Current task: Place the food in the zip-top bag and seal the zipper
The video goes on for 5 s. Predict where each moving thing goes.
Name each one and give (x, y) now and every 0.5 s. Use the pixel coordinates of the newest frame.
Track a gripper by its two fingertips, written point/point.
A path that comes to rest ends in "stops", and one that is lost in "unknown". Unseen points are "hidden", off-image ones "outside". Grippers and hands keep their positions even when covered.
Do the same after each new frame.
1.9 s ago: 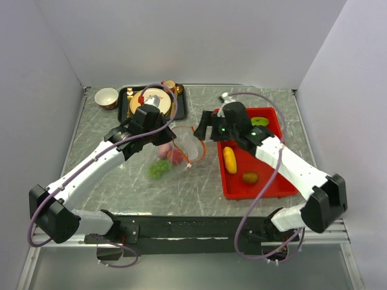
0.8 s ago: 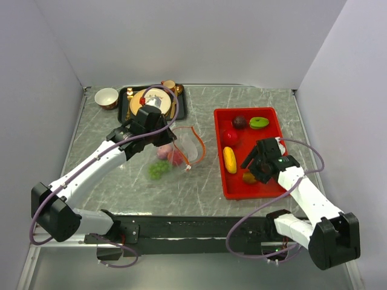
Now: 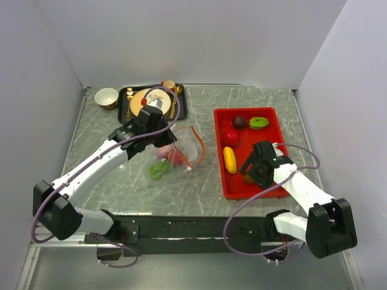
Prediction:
brown kiwi: (250, 178) (249, 175) (250, 164) (251, 165) (252, 165) (251, 165) (251, 165) (252, 159) (229, 147) (202, 147) (189, 150)
robot's right gripper: (243, 174)/(258, 185) (245, 170)/(256, 177) (246, 160)/(258, 166) (246, 157)/(263, 165) (256, 140)/(270, 154) (243, 161)/(255, 176) (250, 160)/(259, 172) (251, 158)/(258, 167) (234, 139)/(242, 145) (196, 141)/(205, 142) (181, 145)/(191, 144)

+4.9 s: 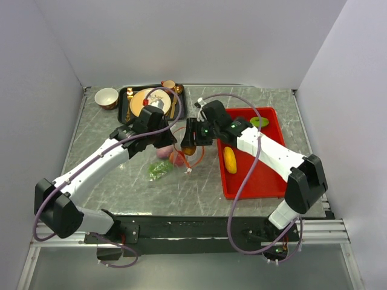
long yellow fruit: (230, 159) (230, 159) (230, 159) (230, 159) (231, 159) (233, 158) (234, 159) (233, 159) (232, 158) (221, 152) (204, 143)
robot's right gripper: (182, 145)/(192, 145) (187, 142)/(205, 141) (226, 146)/(245, 151) (229, 158)/(243, 160) (228, 156)/(239, 158) (232, 154)/(235, 154) (231, 156)/(245, 159) (228, 157)/(242, 160) (229, 159)/(238, 160) (222, 147)/(231, 150) (198, 145)/(206, 144)

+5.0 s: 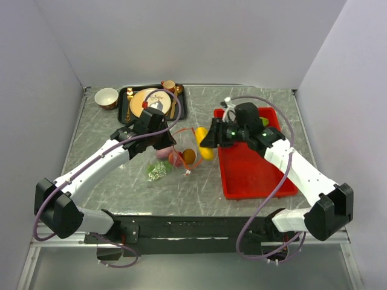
long yellow fruit: (204, 143) (193, 148) (182, 153) (177, 152) (171, 147) stops
round red fruit: hidden hidden hidden hidden (230, 137) (230, 137) (230, 137) (230, 138) (230, 139) (231, 143) (237, 152)
robot's left gripper: (175, 142)/(175, 142) (175, 141)/(175, 141) (174, 141)/(174, 141) (172, 140)/(172, 140) (165, 137)/(165, 137) (167, 138)/(167, 138) stops
robot's right gripper: (201, 144)/(208, 144) (188, 156)/(195, 156) (176, 153)/(183, 153) (171, 154)/(185, 154) (200, 136)/(218, 138) (228, 142)/(245, 149) (233, 139)/(249, 148) (229, 130)/(244, 140) (227, 133)/(240, 141) (229, 139)/(241, 147) (233, 147)/(249, 155)

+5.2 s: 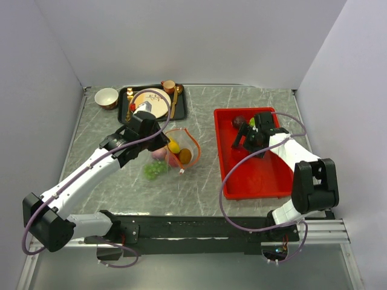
round red fruit: (239, 152) (239, 152) (239, 146) (236, 144) (214, 144) (188, 149) (176, 151) (170, 155) (169, 160) (173, 169) (173, 170)
pink-purple onion: (159, 153) (159, 153) (159, 153) (160, 153) (160, 153) (159, 153) (158, 153) (155, 154) (153, 157) stops
robot's right gripper: (233, 147)/(249, 155) (234, 149)/(246, 155) (236, 144)/(247, 150) (233, 142)/(244, 147) (212, 139)/(223, 143) (184, 151)/(196, 153) (174, 155)/(188, 155) (187, 142)/(204, 143) (224, 136)/(242, 143) (235, 139)/(252, 146) (239, 126)/(256, 135)

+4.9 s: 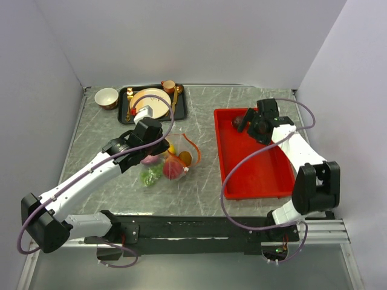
round red fruit: (172, 170) (173, 171) (174, 171) (173, 171) (172, 172) (172, 173) (171, 174) (169, 174) (166, 175) stops
dark purple fruit: (239, 122) (239, 122) (239, 122) (239, 121) (239, 126) (234, 131) (204, 146) (185, 150) (178, 154) (175, 159) (176, 159)
robot's right gripper: (240, 132)/(256, 141) (236, 119)/(250, 129) (236, 117)/(249, 126) (235, 118)/(246, 126) (235, 121)/(243, 126) (235, 127)/(245, 132) (201, 146)/(210, 149) (179, 151)/(188, 152) (173, 155)/(189, 155) (233, 122)/(250, 131) (255, 129)/(270, 142)

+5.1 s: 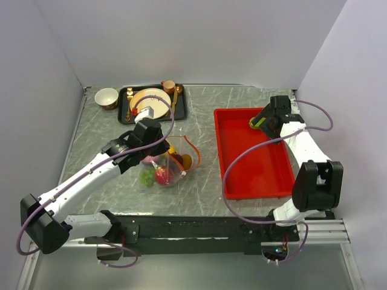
brown kiwi: (186, 162) (187, 162) (187, 162) (188, 163) (188, 163) (189, 163) (189, 163) hidden (186, 166) (187, 153) (187, 156)
green starfruit: (259, 123) (258, 123) (259, 123) (259, 127) (244, 139) (228, 139) (204, 148) (183, 162) (173, 154) (166, 152) (172, 159)
green grapes: (149, 177) (149, 177) (149, 177) (149, 177) (149, 177) (149, 177) (149, 177) (146, 175) (146, 175) (157, 178) (156, 180)
robot's right gripper: (256, 126)/(270, 139) (259, 121)/(270, 135) (258, 119)/(267, 130) (259, 125)/(264, 130) (245, 137)/(251, 142) (230, 136)/(237, 139) (203, 148)/(210, 148) (182, 163)/(189, 161) (173, 155)/(180, 154) (163, 150)/(173, 149) (175, 142)/(193, 140)

